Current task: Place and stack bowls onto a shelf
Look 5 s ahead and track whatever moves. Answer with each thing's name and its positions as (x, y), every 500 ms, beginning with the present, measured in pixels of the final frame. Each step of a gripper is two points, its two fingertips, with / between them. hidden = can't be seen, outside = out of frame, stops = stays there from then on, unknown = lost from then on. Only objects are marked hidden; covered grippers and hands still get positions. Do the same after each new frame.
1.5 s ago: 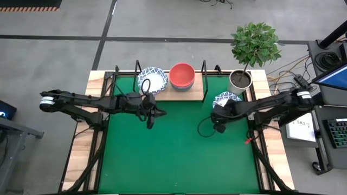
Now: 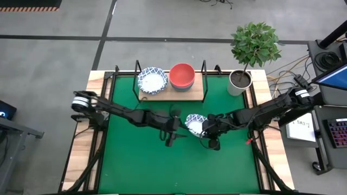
blue and white patterned dish: (198, 126) (197, 127) (191, 121) (177, 107) (164, 92) (156, 79) (154, 79) (154, 80) stops
robot's left gripper: (189, 129)/(187, 135) (194, 133)/(192, 139) (192, 134)/(192, 135) (183, 135)/(183, 135) (160, 101)/(160, 101) (156, 83)/(156, 84) (155, 83)/(157, 86) (160, 87)/(160, 89) (157, 90)/(157, 90) (165, 111)/(165, 111) (147, 116)/(147, 116)
robot's right gripper: (202, 137)/(202, 137) (201, 137)/(201, 137) (200, 138)/(200, 138) (203, 137)/(203, 132) (209, 131)/(207, 125) (204, 134)/(203, 128) (202, 135)/(201, 129) (199, 136)/(198, 130) (196, 138)/(195, 132) (200, 140)/(198, 134) (214, 133)/(212, 127)

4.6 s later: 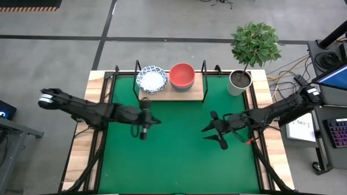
robot's left gripper: (163, 120)/(163, 120) (145, 115)/(145, 115) (140, 114)/(140, 114) (139, 114)/(139, 114) (141, 115)/(141, 115) (142, 116)/(142, 116) (144, 117)/(144, 117) (144, 118)/(144, 118) (145, 120)/(145, 120) stops
robot's right gripper: (202, 138)/(201, 132) (216, 132)/(214, 126) (220, 119)/(220, 115) (220, 117)/(220, 116) (218, 112)/(218, 111) stops

